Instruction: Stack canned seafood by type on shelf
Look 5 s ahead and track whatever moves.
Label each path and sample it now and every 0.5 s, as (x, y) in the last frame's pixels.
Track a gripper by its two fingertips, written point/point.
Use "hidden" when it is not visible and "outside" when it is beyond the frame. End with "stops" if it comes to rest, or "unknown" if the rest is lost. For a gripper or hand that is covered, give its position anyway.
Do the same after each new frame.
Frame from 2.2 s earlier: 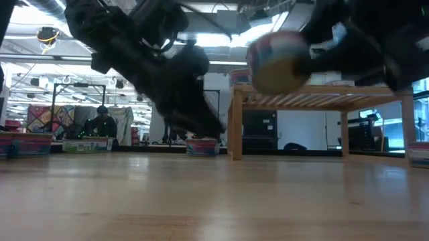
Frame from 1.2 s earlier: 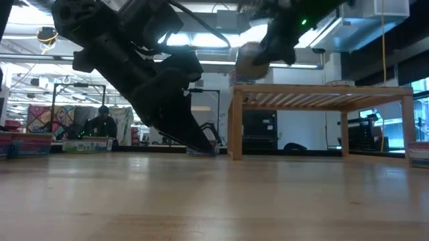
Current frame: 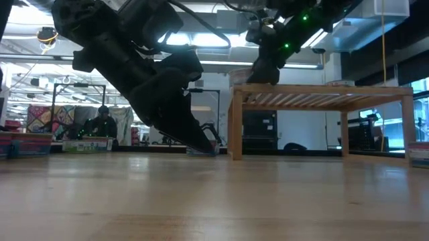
pink and blue salmon can: (202, 147) (202, 147) (202, 147) (202, 147) (202, 147) (202, 147) (205, 148) (216, 151) (225, 153) (232, 154) (251, 153)
robot's left gripper: (205, 149)/(210, 149) (205, 149)/(210, 149) (206, 148)/(211, 148) (201, 137)/(206, 136) (190, 102)/(199, 103) (193, 126)/(204, 127) (190, 140)/(199, 142) (205, 141)/(209, 140) (230, 116)/(231, 113) (225, 141)/(224, 140) (244, 159)/(247, 159)
robot's right gripper: (246, 87)/(250, 75) (251, 81)/(255, 70) (250, 78)/(254, 67) (283, 60)/(272, 60) (288, 92)/(275, 91) (286, 113)/(275, 110) (283, 117)/(273, 113) (284, 116)/(273, 112) (283, 107)/(269, 105) (269, 100)/(247, 99) (271, 163)/(246, 133)

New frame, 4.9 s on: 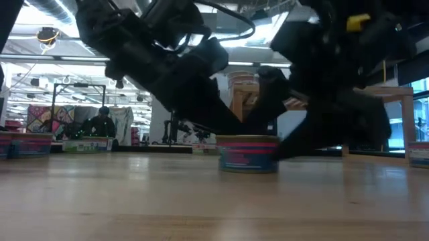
pink and blue salmon can: (248, 154) (259, 151) (259, 147) (260, 140) (280, 106) (275, 22) (258, 43) (248, 59) (248, 63) stops
robot's left gripper: (237, 157)/(239, 158) (248, 157)/(252, 153) (250, 154)/(254, 146) (251, 151)/(256, 142) (242, 123)/(246, 112) (217, 119)/(219, 117) (207, 123)/(207, 122) (197, 134)/(199, 132) stops
robot's right gripper: (270, 158)/(243, 131) (286, 169)/(259, 132) (282, 169)/(257, 130) (270, 162)/(258, 139) (291, 110)/(276, 89) (275, 12)/(274, 3) (249, 39)/(252, 31) (243, 64)/(245, 55) (242, 68)/(246, 56) (248, 73)/(253, 60) (250, 74)/(254, 61)

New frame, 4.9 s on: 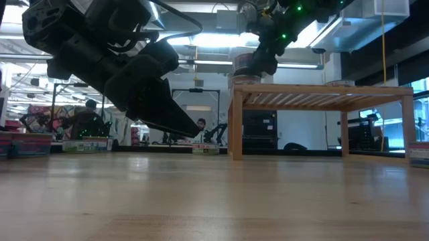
robot's left gripper: (196, 135)/(198, 133) (196, 136)/(197, 133) (196, 136)/(197, 133) (196, 137)/(196, 133) (196, 137)/(196, 133) (196, 137)/(196, 133) (196, 137)/(196, 133) (194, 138)/(193, 136) (84, 119)/(87, 118) outside outside
robot's right gripper: (249, 73)/(254, 60) (249, 68)/(255, 57) (252, 71)/(257, 64) (255, 73)/(260, 62) (263, 62)/(268, 49) (271, 85)/(277, 73) (264, 85)/(270, 74) (271, 51)/(270, 52) (279, 71)/(267, 73) (270, 101)/(260, 96) (267, 99)/(258, 95)

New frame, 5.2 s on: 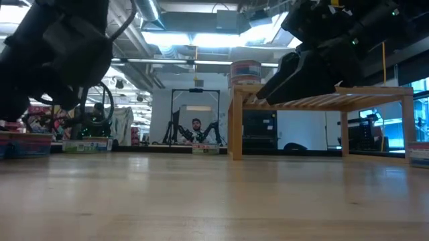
robot's left gripper: outside (40, 141)/(28, 146) outside outside outside outside outside outside outside outside outside

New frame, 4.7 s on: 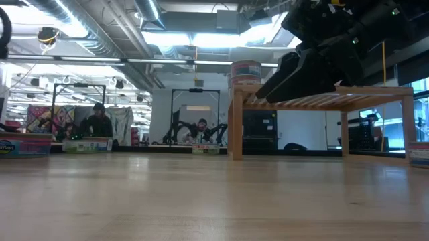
blue Wild Planet can: hidden hidden hidden hidden hidden hidden hidden hidden hidden (4, 148) (71, 150)
robot's left gripper: outside outside outside outside outside (32, 93)/(29, 99) (20, 97)/(21, 102) outside outside outside (67, 146)/(60, 146)

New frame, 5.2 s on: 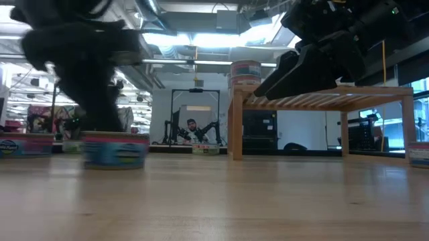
blue Wild Planet can: (115, 151) (199, 152) (202, 152) (204, 151) (205, 146) (208, 143) (210, 141) (220, 115) (246, 51) (255, 44) (251, 67)
robot's left gripper: (120, 144)/(116, 143) (208, 126)/(208, 126) (206, 110)/(207, 106) (203, 137)/(200, 137) (195, 149)/(196, 147) (197, 148)/(201, 141) (199, 146)/(204, 137) (199, 135)/(203, 123) (197, 102)/(202, 91) stops
robot's right gripper: (268, 97)/(257, 94) (268, 96)/(257, 94) (267, 95)/(257, 95) (262, 81)/(247, 86) (247, 136)/(227, 117) (238, 150)/(219, 116) (222, 156)/(212, 124) (227, 145)/(220, 123) (260, 33)/(257, 16) (254, 58)/(253, 47) (255, 78)/(254, 65)

